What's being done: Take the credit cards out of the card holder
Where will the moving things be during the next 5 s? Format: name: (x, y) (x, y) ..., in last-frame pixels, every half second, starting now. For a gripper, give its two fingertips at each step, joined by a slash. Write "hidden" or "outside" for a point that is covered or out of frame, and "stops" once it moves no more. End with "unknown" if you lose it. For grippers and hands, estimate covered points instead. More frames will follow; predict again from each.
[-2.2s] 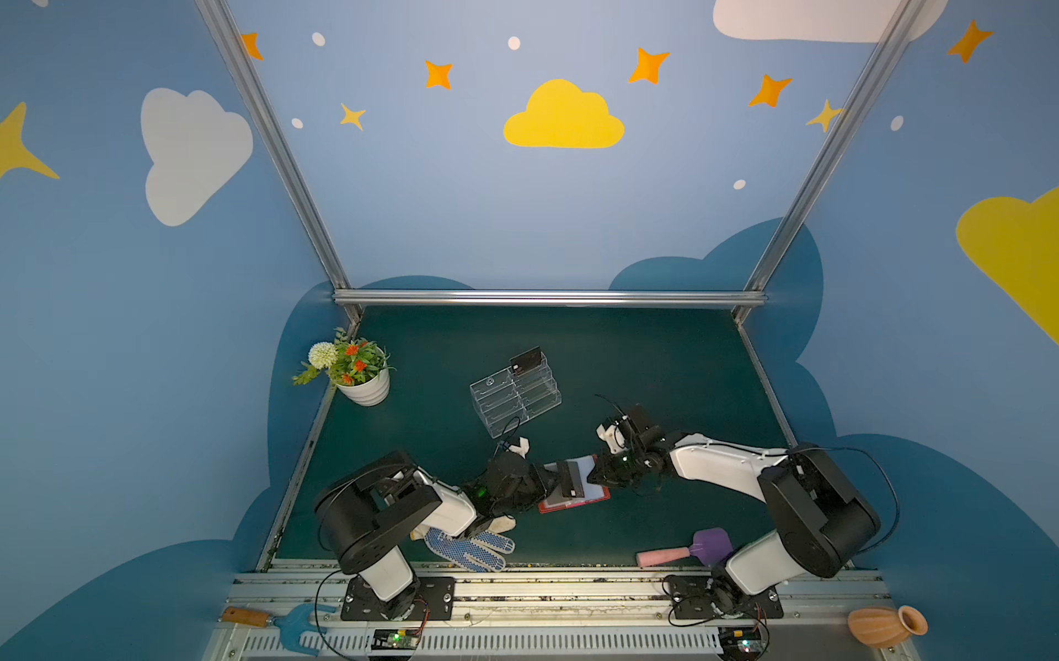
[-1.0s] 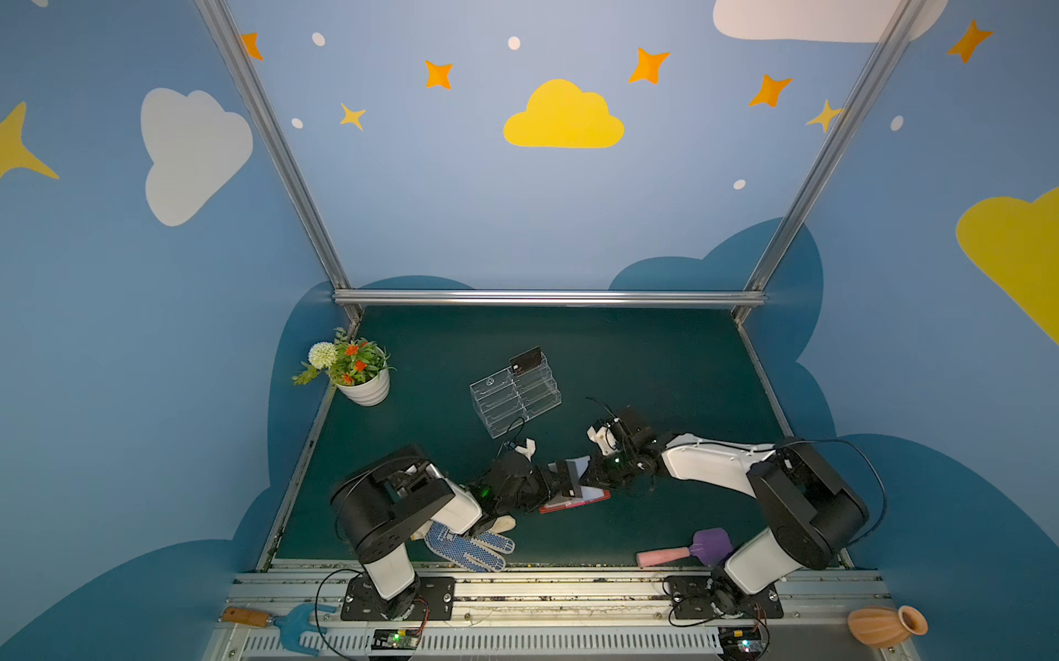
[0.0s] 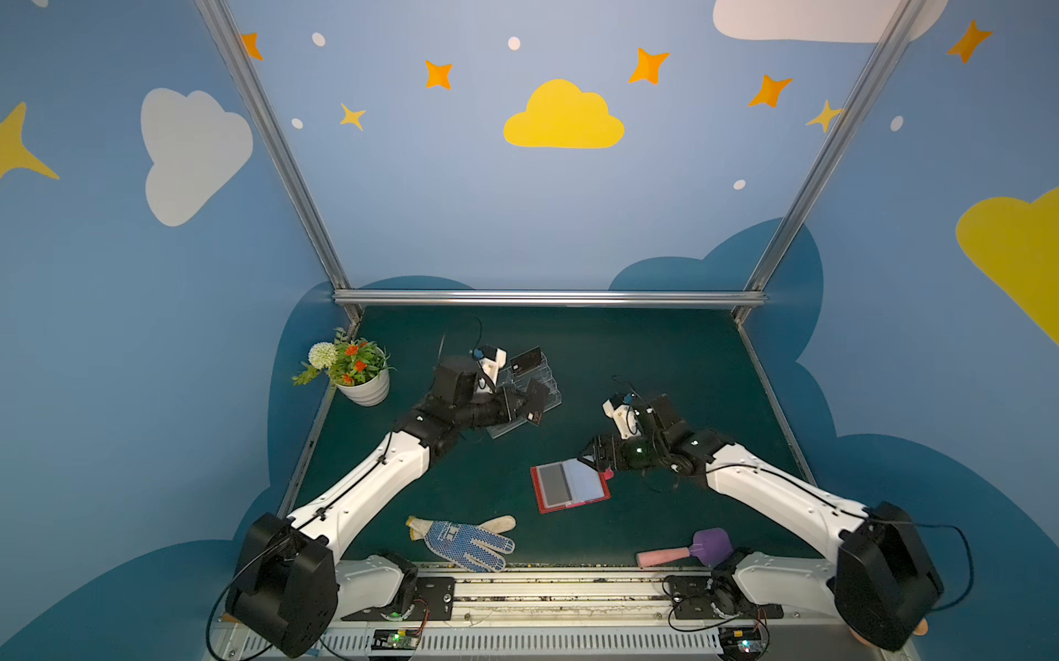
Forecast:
black credit card: (534, 402) (530, 372) (528, 353) stops
left gripper: (528, 398)/(528, 403) (524, 369)/(522, 373) (521, 349)/(518, 354) (522, 349)/(519, 354) (522, 350)/(519, 355) (521, 351)/(518, 356) (525, 353)/(519, 360) (533, 351)/(522, 362) (534, 344)/(528, 357) (536, 373)/(531, 386) (538, 432)/(531, 445)

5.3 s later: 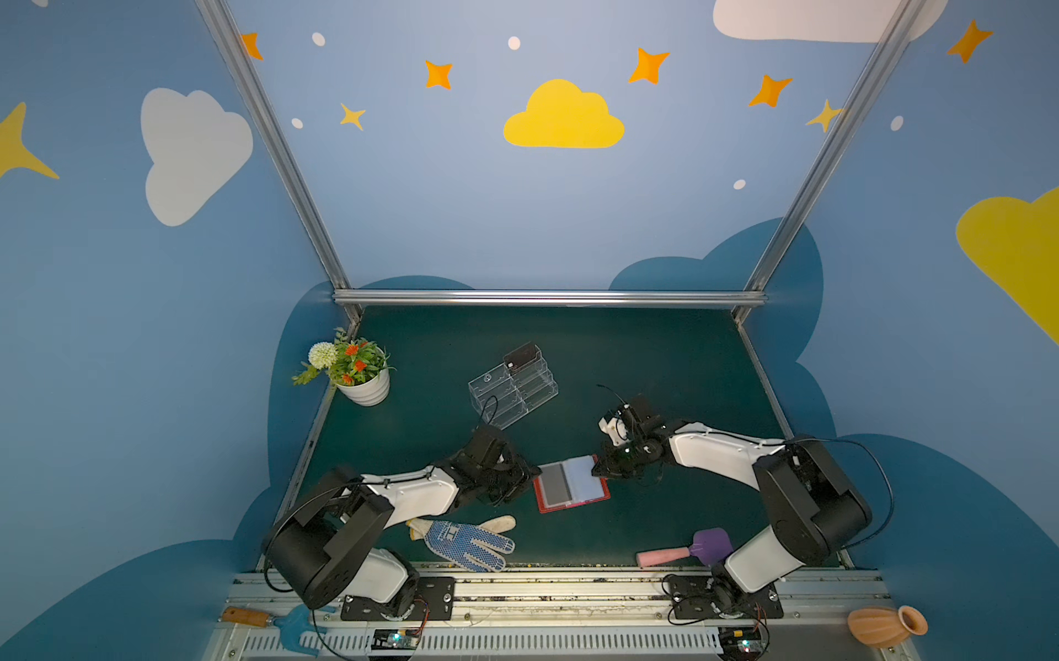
right gripper: (592, 469)/(597, 474) (592, 470)/(597, 475) (591, 471)/(596, 476) (587, 469)/(594, 475) (578, 465)/(589, 473) (558, 471)/(573, 480) (554, 481)/(568, 489) (554, 484)/(566, 491) (554, 486)/(564, 492) (564, 483)/(573, 489) (577, 478)/(585, 484)

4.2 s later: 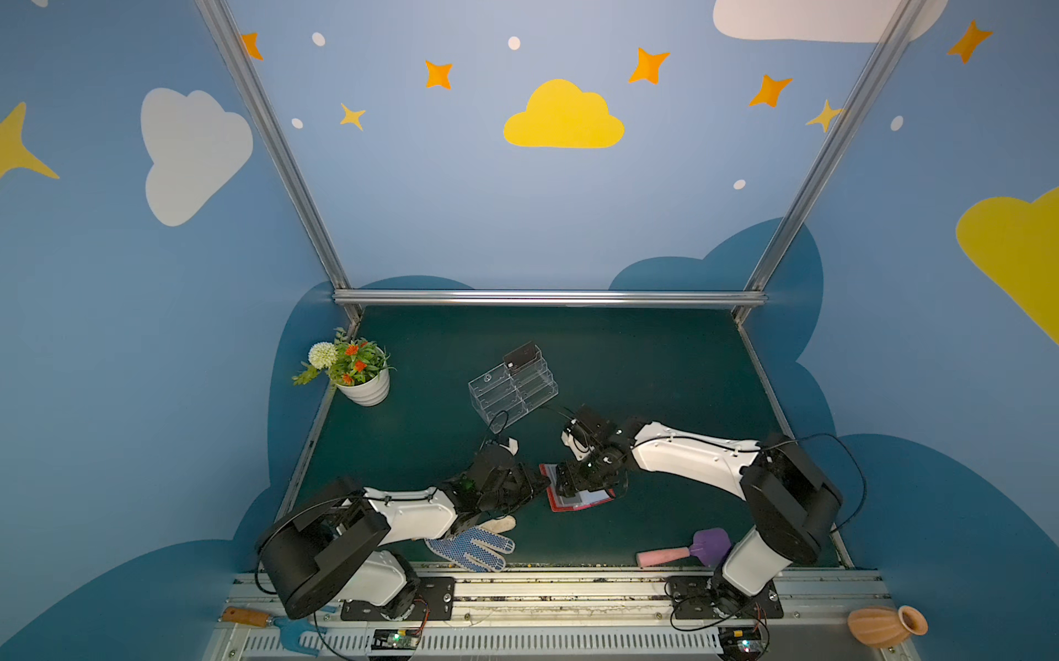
left gripper: (549, 479)/(546, 484) (549, 479)/(546, 484) (549, 478)/(545, 483) (543, 465)/(541, 476) (533, 441)/(536, 462) (548, 451)/(551, 468) (563, 461)/(566, 473) (568, 465)/(570, 474) (571, 468)/(571, 474) stops
right gripper: (556, 486)/(566, 492) (569, 481)/(578, 487) (581, 476)/(589, 481) (589, 468)/(596, 474) (591, 463)/(597, 468) (590, 467)/(596, 472) stops

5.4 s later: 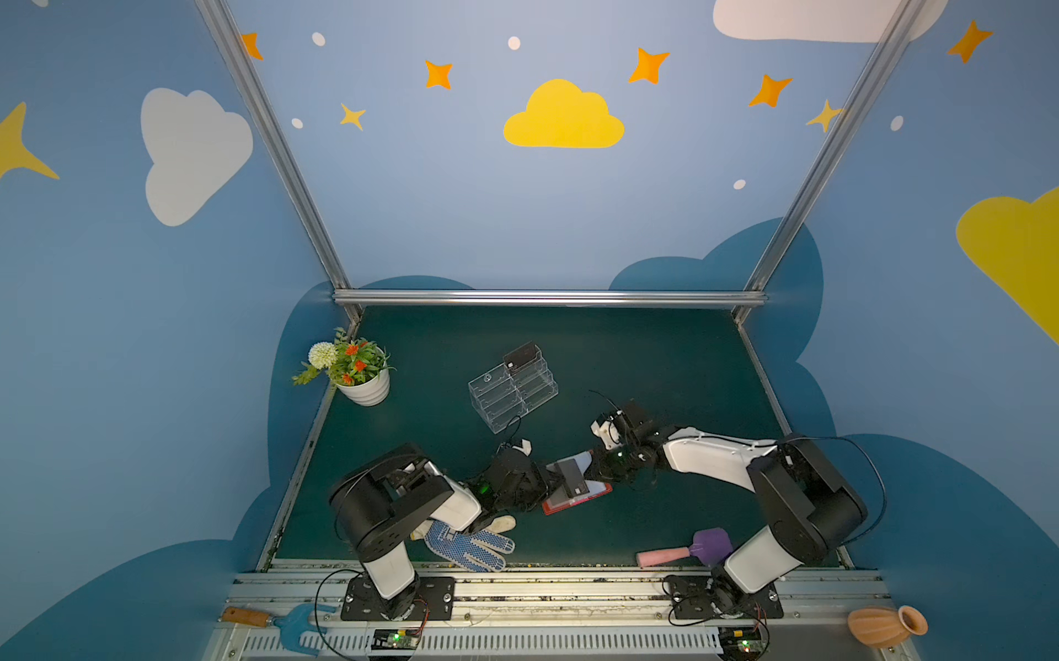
black credit card: (572, 478) (567, 478) (564, 479) (562, 479) (559, 479) (556, 479) (550, 476) (544, 464) (538, 445) (503, 378) (506, 332)
left gripper: (563, 478)/(563, 483) (557, 479)/(557, 484) (555, 479)/(555, 484) (555, 477)/(555, 484) (552, 477)/(552, 482) (549, 476)/(549, 481) (544, 471)/(544, 476) (537, 460)/(537, 464) (529, 441)/(529, 446) (495, 377)/(495, 382) (498, 327)/(498, 332)

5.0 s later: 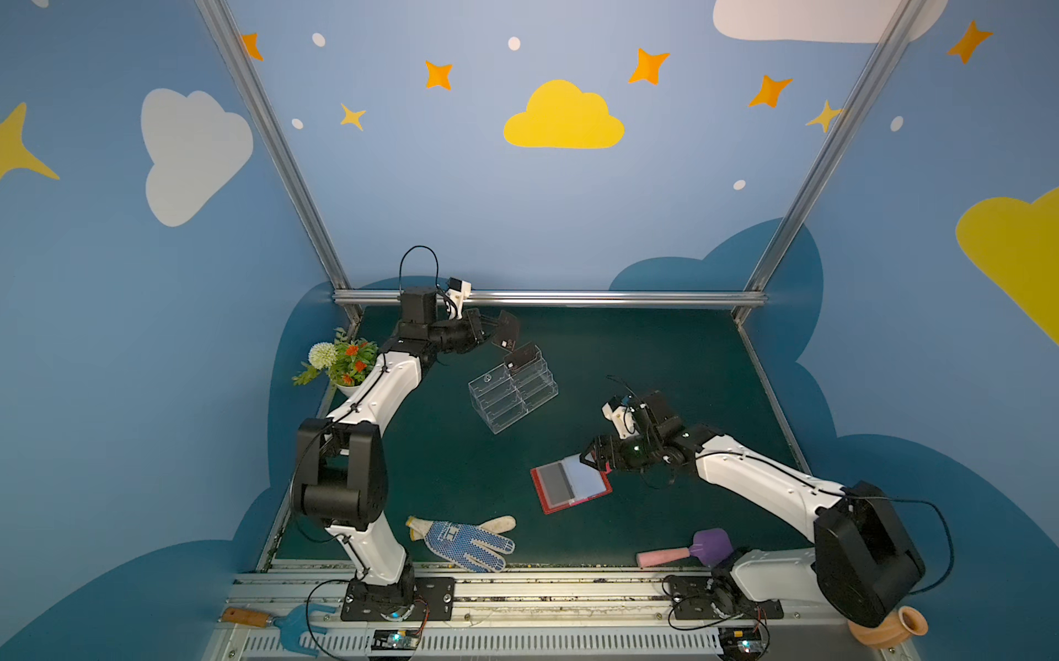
black credit card: (506, 332) (509, 336) (512, 343) (516, 348) stops
left gripper: (498, 327)/(498, 332) (501, 329)/(500, 334) (504, 335)/(503, 340) (509, 340)/(507, 345) (515, 343)/(512, 348) (521, 345)/(516, 352) (531, 345)/(521, 357) (527, 386)/(517, 400) (523, 427)/(512, 443) (521, 462)/(510, 479) (529, 473)/(518, 488)

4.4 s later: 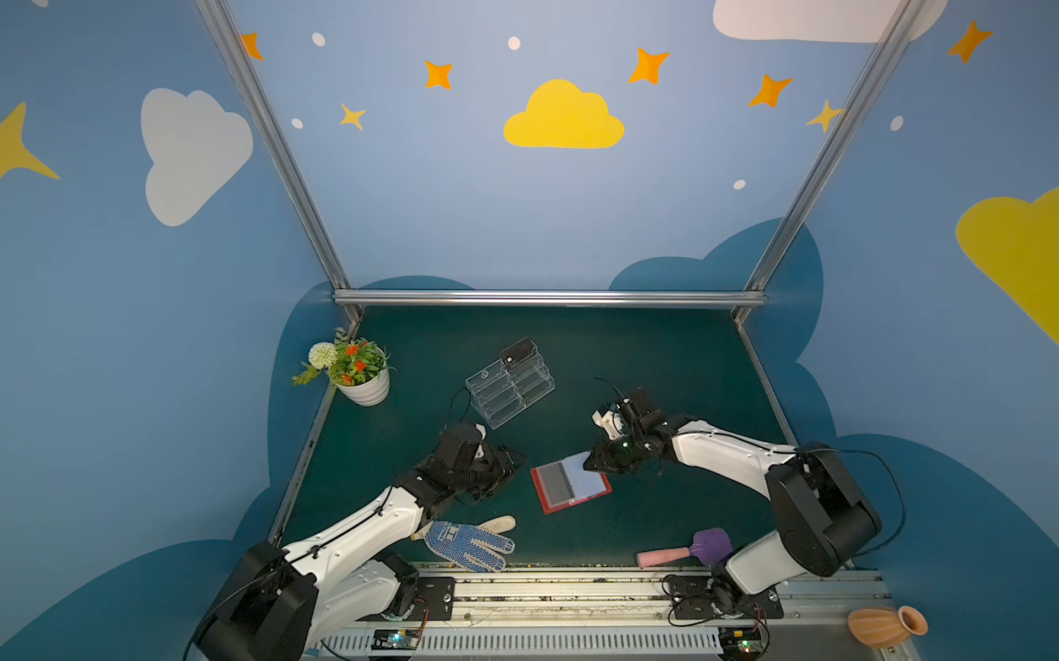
left gripper: (520, 459)/(508, 478) (527, 471)/(516, 487) (535, 483)/(525, 495) (540, 485)/(532, 496) (544, 480)/(538, 490) (549, 475)/(545, 484) (557, 471)/(554, 480) (566, 468)/(564, 478) (563, 472)/(560, 480) (546, 475)/(542, 483) (532, 467)/(531, 477)

